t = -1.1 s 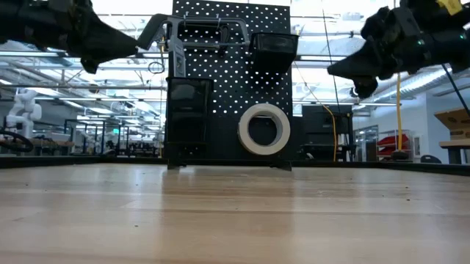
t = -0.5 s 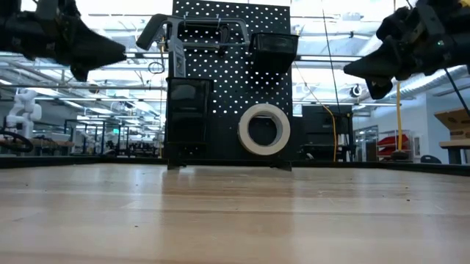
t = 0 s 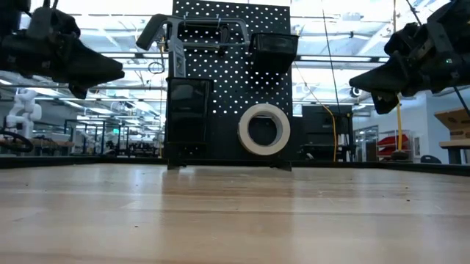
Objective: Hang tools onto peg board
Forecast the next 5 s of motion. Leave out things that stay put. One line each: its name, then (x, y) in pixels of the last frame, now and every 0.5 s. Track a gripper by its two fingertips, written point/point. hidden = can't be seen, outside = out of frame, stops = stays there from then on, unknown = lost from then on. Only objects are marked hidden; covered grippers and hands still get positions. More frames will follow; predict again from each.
robot's left gripper: (125, 75)/(123, 69) (116, 79)/(108, 74) stops
robot's right gripper: (349, 84)/(349, 84) (355, 107)/(355, 107) (355, 107)/(355, 107) (355, 107)/(355, 107) (364, 66)/(364, 66) (371, 65)/(371, 65) stops

